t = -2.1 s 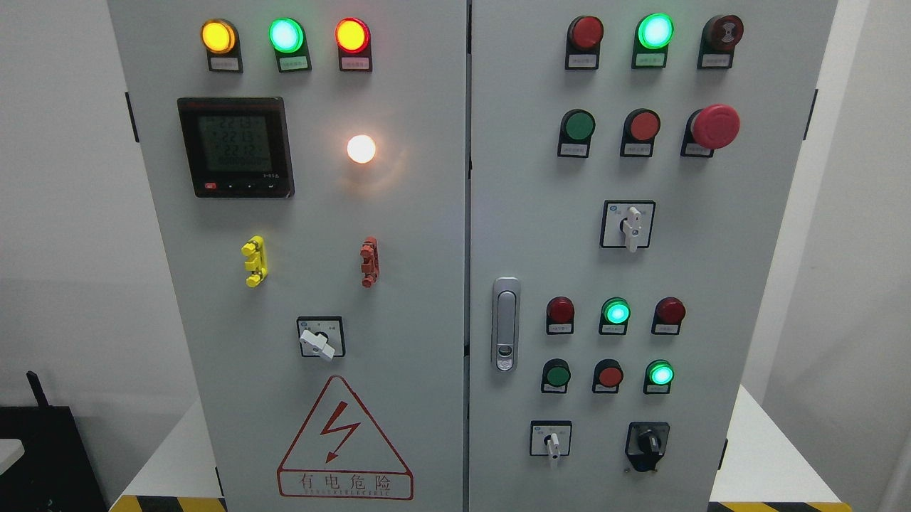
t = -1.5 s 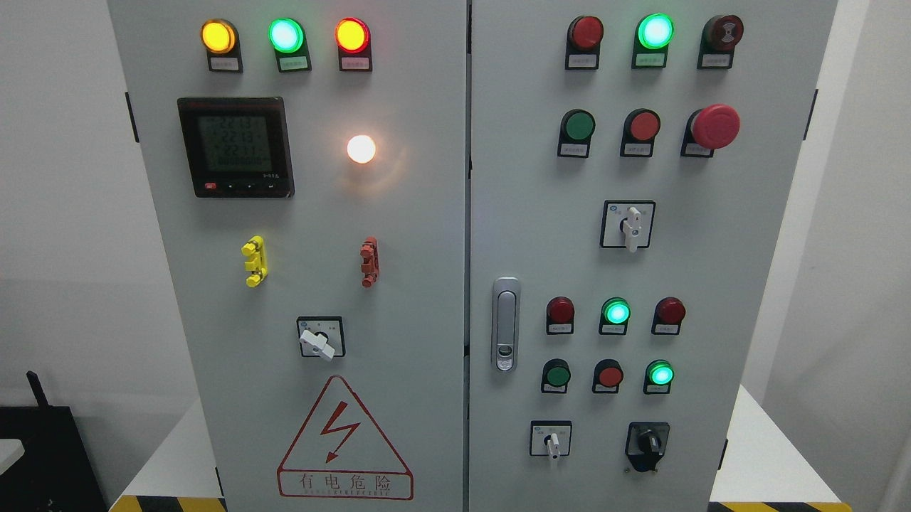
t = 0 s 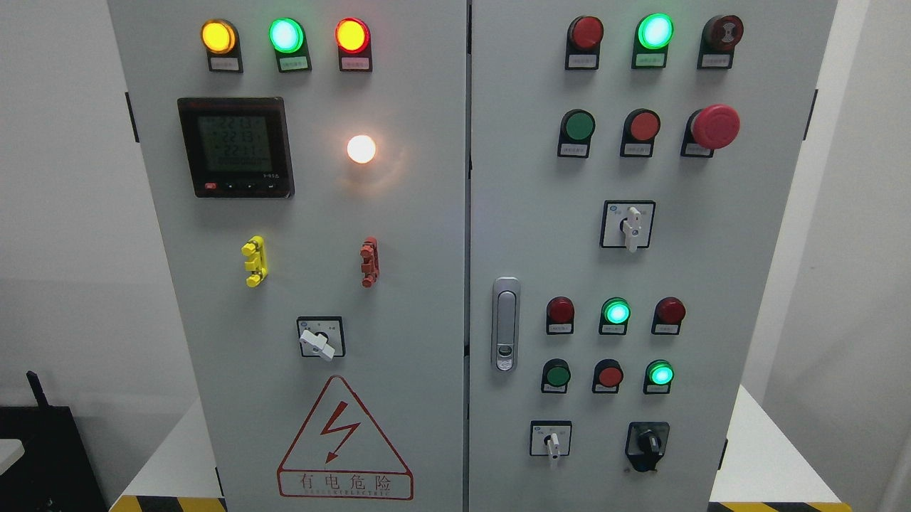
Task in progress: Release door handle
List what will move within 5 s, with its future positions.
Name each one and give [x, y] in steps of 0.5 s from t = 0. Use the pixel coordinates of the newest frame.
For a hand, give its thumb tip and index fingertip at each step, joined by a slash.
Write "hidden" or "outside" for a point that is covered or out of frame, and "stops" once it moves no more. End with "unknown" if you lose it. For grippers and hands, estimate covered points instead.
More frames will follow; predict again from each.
right robot hand: outside outside outside [531, 505]/[558, 429] [513, 487]/[541, 409] [494, 468]/[524, 389] [483, 448]/[511, 370] [478, 441]/[507, 364] stops

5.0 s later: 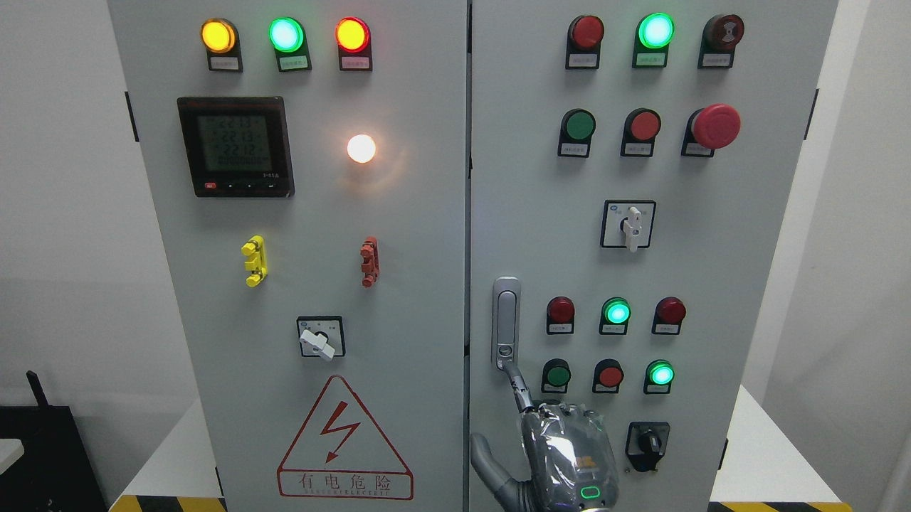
right robot hand: [477, 435]/[504, 361] [475, 434]/[504, 361] [475, 434]/[504, 361] [475, 434]/[504, 361] [474, 436]/[504, 362] [473, 437]/[503, 363] [472, 437]/[502, 363] [470, 437]/[501, 364] [468, 444]/[499, 369] [465, 459]/[494, 386] [464, 482]/[487, 434]

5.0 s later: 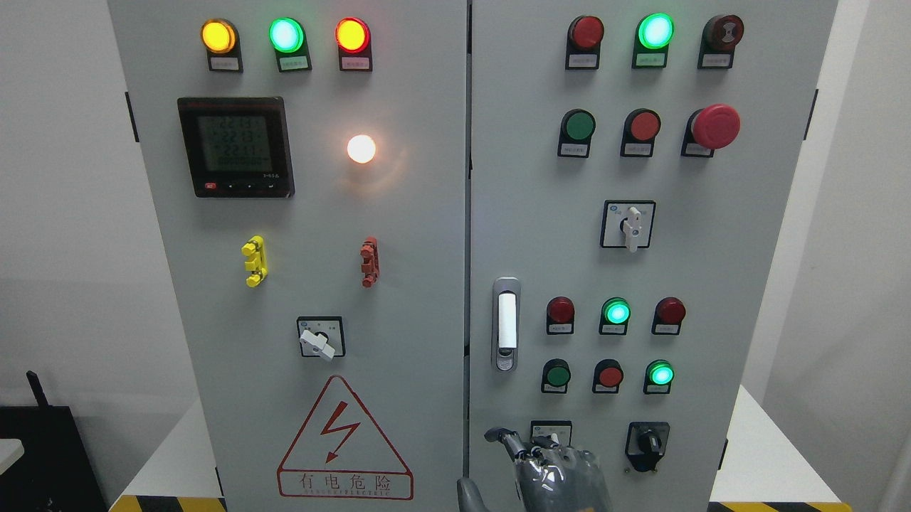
right robot hand: [464, 482]/[487, 435] [466, 495]/[503, 489] [475, 494]/[518, 503] [483, 498]/[527, 506] [492, 511]/[538, 511] [500, 511]/[547, 511] [508, 475]/[557, 487] [508, 442]/[557, 459] [499, 414]/[552, 433] [490, 399]/[545, 418] [486, 392]/[540, 410]

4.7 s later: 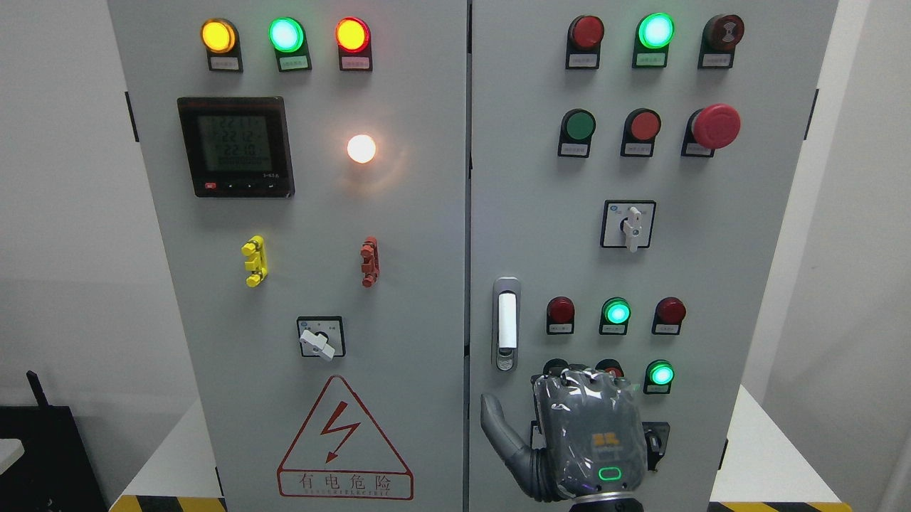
right robot hand: [488, 397]/[542, 415] [484, 388]/[538, 407] [482, 384]/[536, 403] [481, 379]/[534, 399] [482, 373]/[535, 394] [486, 367]/[538, 389] [488, 361]/[539, 384] [489, 355]/[541, 379] [490, 353]/[541, 377] stops

